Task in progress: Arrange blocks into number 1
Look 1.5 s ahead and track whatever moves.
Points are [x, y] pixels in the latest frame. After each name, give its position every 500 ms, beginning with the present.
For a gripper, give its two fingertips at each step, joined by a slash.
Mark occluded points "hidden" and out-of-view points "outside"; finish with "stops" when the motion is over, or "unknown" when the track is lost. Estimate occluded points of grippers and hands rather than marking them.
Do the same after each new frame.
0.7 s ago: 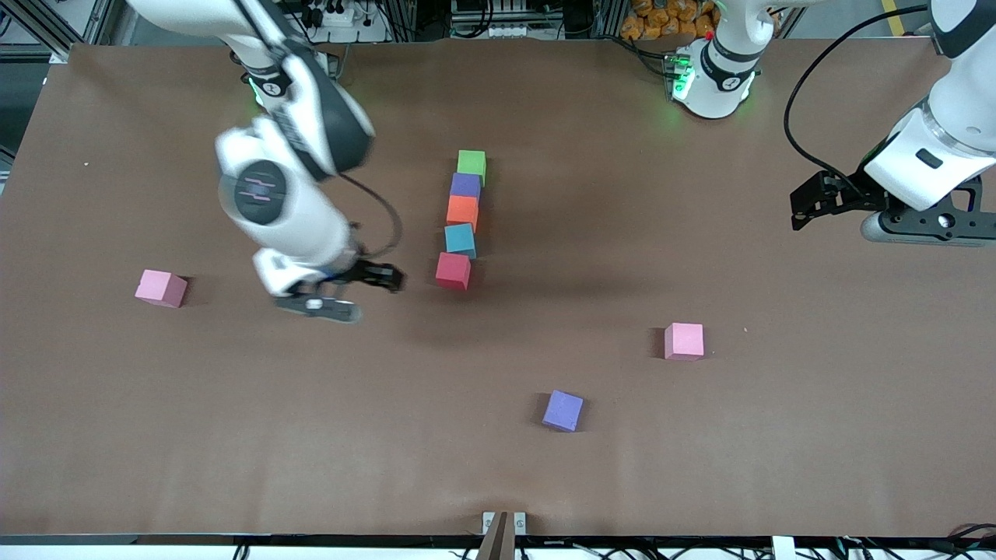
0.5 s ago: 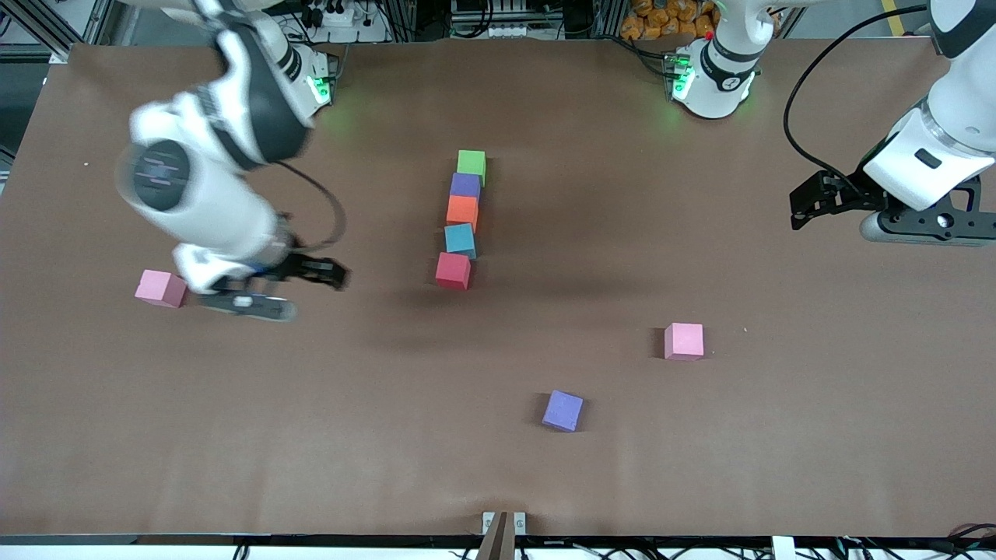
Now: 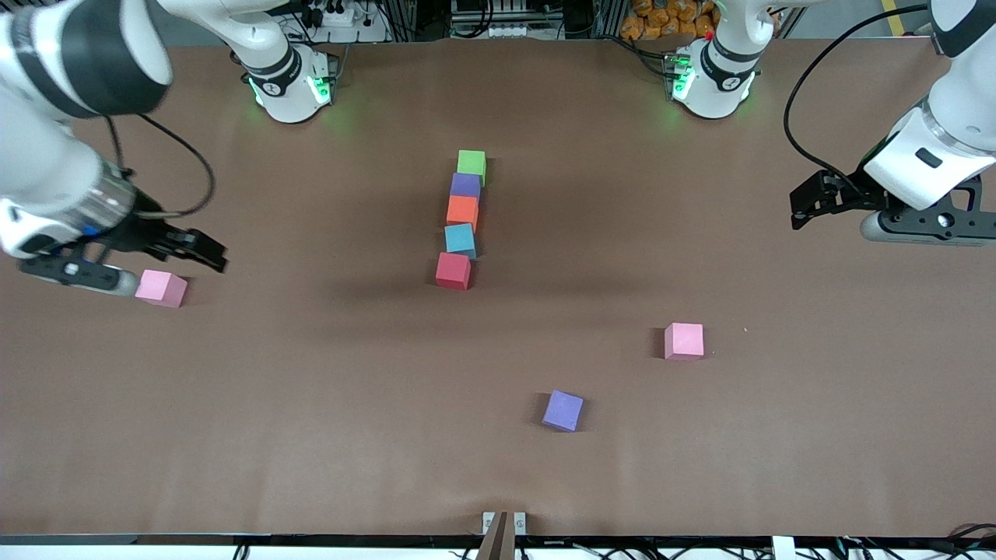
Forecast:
robot's right gripper: [173, 257]/[226, 268] [96, 254]/[154, 256] [71, 249]/[132, 252] [64, 246]/[125, 249]

